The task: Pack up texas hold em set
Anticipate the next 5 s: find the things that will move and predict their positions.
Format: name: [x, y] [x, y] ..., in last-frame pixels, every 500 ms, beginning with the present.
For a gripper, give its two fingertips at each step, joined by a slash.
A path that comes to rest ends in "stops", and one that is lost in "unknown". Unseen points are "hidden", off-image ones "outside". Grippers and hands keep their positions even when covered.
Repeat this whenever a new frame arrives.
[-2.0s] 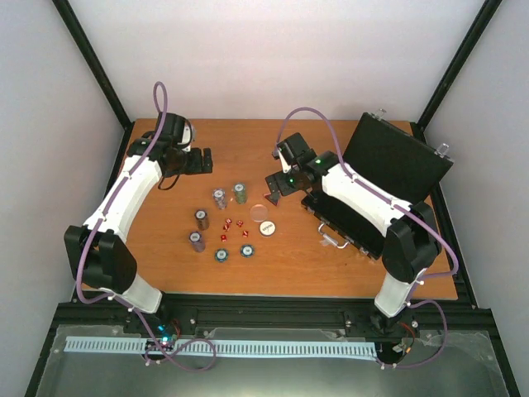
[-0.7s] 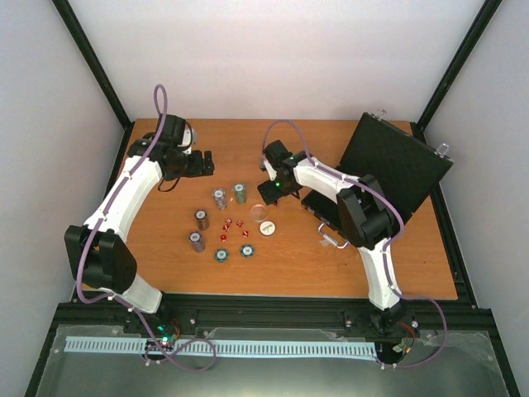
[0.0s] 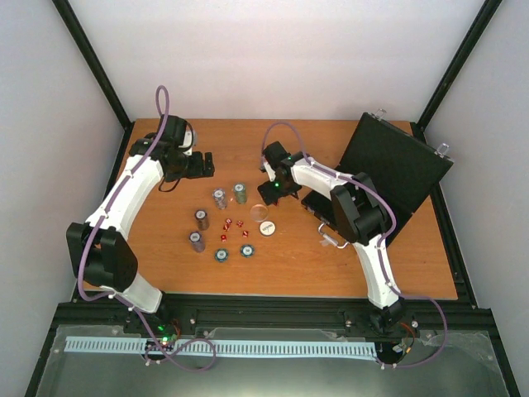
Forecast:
red and black triangular marker: [272, 198] [272, 198] [273, 198] [275, 193] [303, 185] [328, 188] [350, 201] [350, 210] [349, 219] stops
robot's left gripper: [185, 173]/[214, 170] [185, 175]/[214, 171] [185, 177]/[215, 174] [186, 179]/[215, 175] [187, 179]/[216, 175] [189, 184]/[218, 180] [190, 185]/[218, 181] [191, 187]/[219, 183] stops
robot's right gripper: [264, 201]/[285, 190] [266, 198]/[282, 190] [266, 197]/[281, 190] [270, 192]/[284, 185] [292, 175]/[308, 170] [331, 186]/[349, 185] [346, 197]/[364, 194] [343, 205]/[361, 202] [341, 212]/[363, 209] [337, 211]/[363, 210] [335, 210]/[362, 214]

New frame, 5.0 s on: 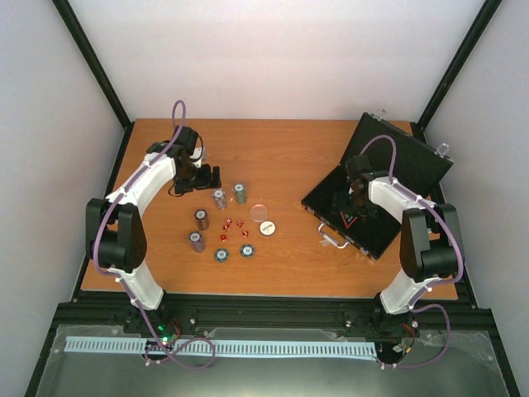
black poker case: [377, 186] [377, 186] [369, 183] [365, 183] [365, 183] [364, 183] [362, 184] stops
red and black triangular marker: [348, 219] [348, 219] [338, 216] [334, 215] [333, 215] [331, 215] [326, 215] stops
robot's right gripper: [336, 211]/[363, 214] [337, 213]/[363, 216] [327, 209]/[351, 213] [324, 206]/[347, 212] [325, 205]/[350, 207] [321, 207]/[344, 207] [313, 209]/[336, 210] [315, 214]/[337, 214] [311, 210]/[334, 208] [308, 210]/[330, 208] [309, 215]/[331, 213]

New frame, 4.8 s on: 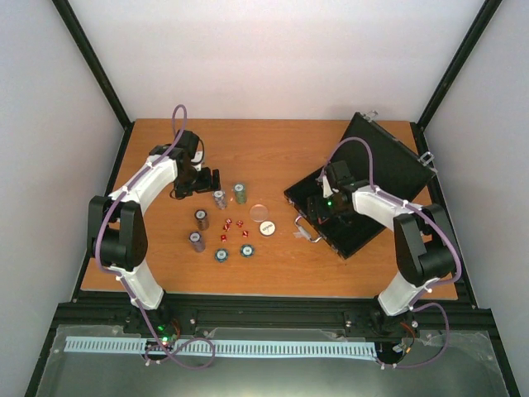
robot's right gripper: [309, 213]/[331, 211] [309, 215]/[331, 213] [315, 208]/[339, 206] [315, 215]/[339, 214] [312, 218]/[335, 218] [312, 207]/[336, 207] [316, 204]/[339, 203] [312, 205]/[332, 203] [316, 210]/[336, 205] stops

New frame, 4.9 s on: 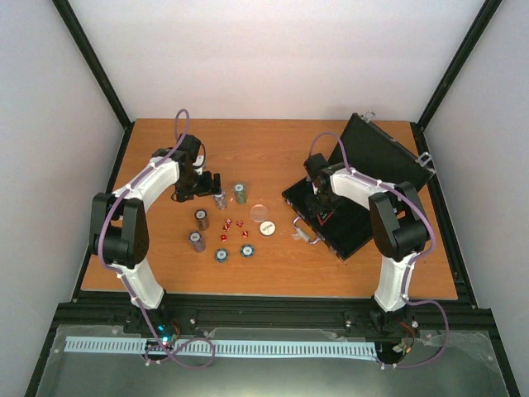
clear round disc: [259, 213] [259, 213] [259, 213] [259, 213] [259, 213] [259, 213] [259, 213] [259, 212] [260, 210] [262, 200] [293, 195]
robot's left gripper: [194, 197]/[221, 192] [194, 197]/[221, 192] [194, 197]/[221, 192] [194, 197]/[221, 192] [191, 193]/[219, 188] [180, 177]/[210, 173] [176, 179]/[207, 174] [176, 185]/[206, 180] [176, 188]/[207, 184] stops
robot's right gripper: [314, 213]/[334, 206] [319, 211]/[332, 207] [325, 205]/[339, 202] [321, 197]/[336, 195] [293, 203]/[318, 195] [259, 211]/[284, 198] [246, 218]/[270, 205] [247, 219]/[270, 205] [251, 215]/[266, 207] [252, 200]/[268, 191] [292, 190]/[309, 183]

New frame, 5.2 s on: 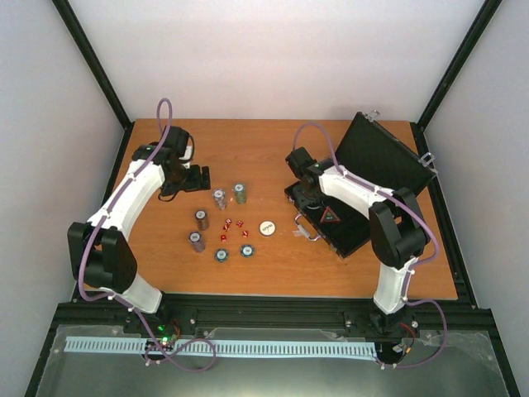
clear round disc: [313, 201] [317, 209] [320, 212] [322, 212] [322, 212] [322, 212] hidden hidden hidden [322, 212] [322, 212]
white dealer button: [267, 227] [267, 227] [267, 227] [267, 227] [267, 227] [267, 227] [267, 227] [268, 227] [269, 227] [268, 222] [295, 195]
robot's left gripper: [179, 190]/[209, 185] [181, 193]/[211, 188] [182, 193]/[211, 188] [182, 193]/[211, 188] [181, 193]/[211, 188] [181, 196]/[210, 192] [181, 198]/[210, 193] stops
robot's right gripper: [304, 200]/[322, 194] [313, 209]/[330, 203] [309, 208]/[336, 199] [285, 198]/[313, 189] [259, 223]/[282, 210] [254, 237]/[276, 223] [257, 235]/[279, 221] [260, 234]/[276, 224] [263, 233]/[275, 225] [261, 227]/[273, 219] [289, 198]/[302, 192]

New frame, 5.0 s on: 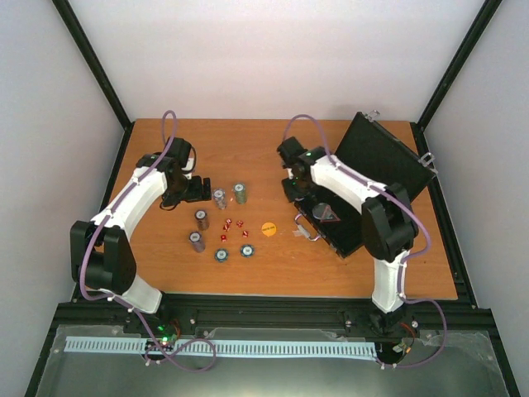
white dealer button: [298, 194] [328, 191] [344, 193] [347, 197] [349, 198] [349, 198] hidden hidden hidden hidden hidden
robot's right gripper: [291, 196]/[305, 191] [329, 192]/[344, 189] [342, 194]/[357, 193] [343, 199]/[357, 197] [340, 200]/[358, 198] [320, 188]/[349, 183] [259, 219]/[284, 205] [257, 230]/[280, 217] [259, 235]/[278, 223] [265, 232]/[276, 225] [263, 222]/[275, 216]

